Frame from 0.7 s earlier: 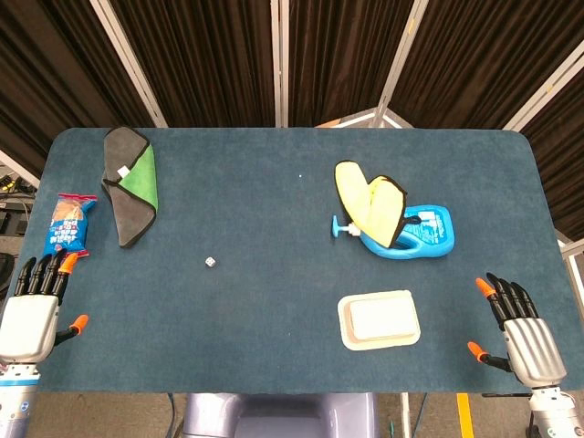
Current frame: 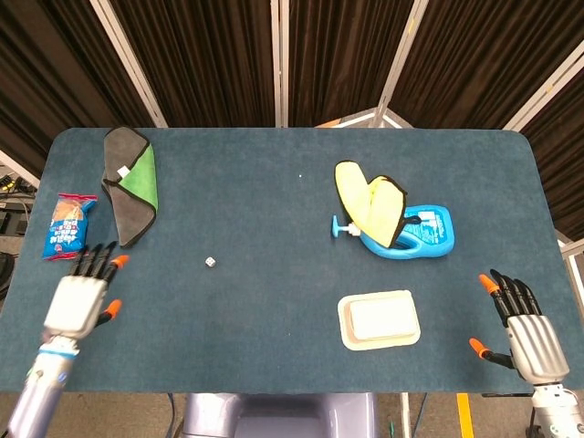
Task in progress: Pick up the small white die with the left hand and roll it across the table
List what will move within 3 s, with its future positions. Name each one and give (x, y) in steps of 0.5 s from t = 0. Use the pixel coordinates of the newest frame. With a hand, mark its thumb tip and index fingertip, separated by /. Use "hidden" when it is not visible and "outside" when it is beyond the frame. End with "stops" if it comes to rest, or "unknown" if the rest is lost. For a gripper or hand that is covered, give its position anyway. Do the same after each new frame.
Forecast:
small white die: (210, 262) (210, 262) (210, 262) (212, 261) (228, 257) (278, 259) (327, 271)
left robot hand: (119, 302)/(126, 257) (179, 276)/(199, 241) (202, 269)/(218, 243) (208, 266)/(222, 245) (215, 261)/(233, 234) (209, 256)/(230, 212) (175, 266)/(192, 217)
right robot hand: (472, 340)/(481, 276) (479, 336)/(491, 271) (483, 333)/(498, 269) (482, 334)/(497, 269) (480, 336)/(494, 271) stops

